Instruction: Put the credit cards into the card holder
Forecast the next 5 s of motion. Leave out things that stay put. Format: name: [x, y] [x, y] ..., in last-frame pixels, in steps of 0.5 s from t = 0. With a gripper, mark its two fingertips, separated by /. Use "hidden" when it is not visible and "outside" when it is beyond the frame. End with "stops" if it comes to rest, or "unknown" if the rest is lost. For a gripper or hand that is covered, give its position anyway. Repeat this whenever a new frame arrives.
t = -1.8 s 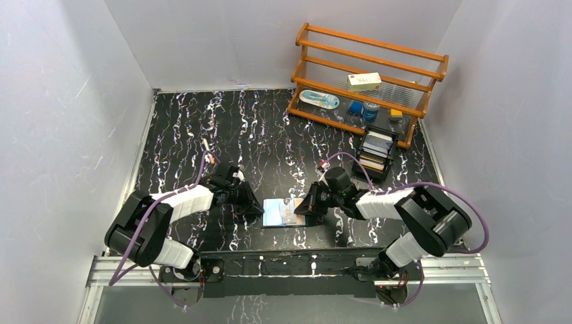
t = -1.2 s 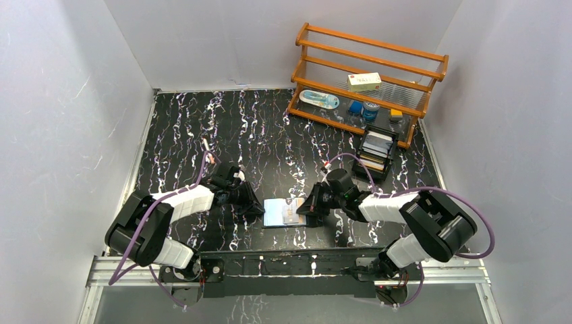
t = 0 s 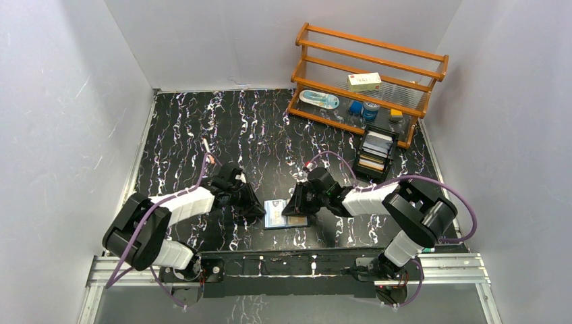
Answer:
black card holder: [287, 214] [287, 213] [288, 213] [292, 213] [295, 213] [296, 213] [297, 213] stops
robot's left gripper: [264, 213]/[265, 213] [260, 213]/[268, 209] [263, 211]/[272, 206] [269, 212]/[277, 207] [282, 203]/[290, 199] [295, 207]/[301, 203] [290, 204]/[295, 202] [290, 206]/[292, 205] [293, 207]/[295, 207] [297, 210]/[298, 210] [298, 211]/[299, 211]
robot's right gripper: [283, 212]/[286, 213] [291, 202]/[302, 203] [314, 199]/[326, 201] [316, 208]/[318, 208] [313, 209]/[315, 209] [314, 208]/[315, 208] [310, 201]/[317, 201] [320, 197]/[323, 197] [317, 205]/[318, 205] [320, 207]/[322, 208] [326, 211]/[329, 211]

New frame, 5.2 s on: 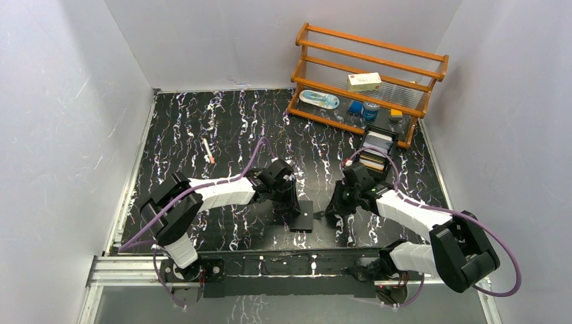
robot's left gripper: [297, 210]/[298, 210] [297, 210]/[299, 210] [297, 210]/[299, 210] [297, 210]/[299, 210] [297, 210]/[299, 210] [297, 210]/[299, 210] [297, 210]/[299, 210] [291, 211]/[296, 210] [288, 212]/[295, 212] stops
robot's right gripper: [326, 211]/[328, 211] [315, 210]/[316, 210] [310, 211]/[312, 212] [311, 214]/[313, 215] [311, 216]/[313, 217] [308, 215]/[310, 215] stops

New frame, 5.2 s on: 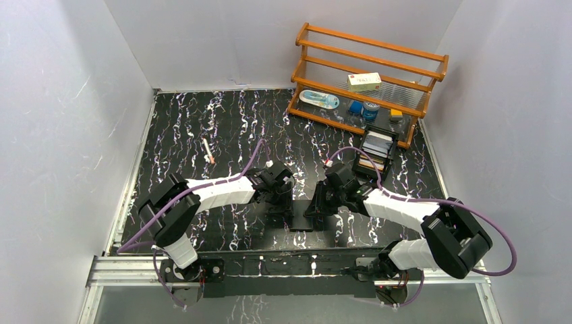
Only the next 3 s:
robot's left gripper: [285, 215]/[293, 214] [287, 214]/[294, 214] [289, 214]/[295, 214] [282, 218]/[287, 217] [272, 203]/[281, 202] [239, 154]/[266, 154] [231, 171]/[256, 173]
robot's right gripper: [306, 212]/[309, 213] [305, 211]/[308, 212] [304, 212]/[306, 212] [300, 212]/[302, 212] [296, 198]/[303, 198] [295, 156]/[321, 153] [315, 162]/[339, 163]

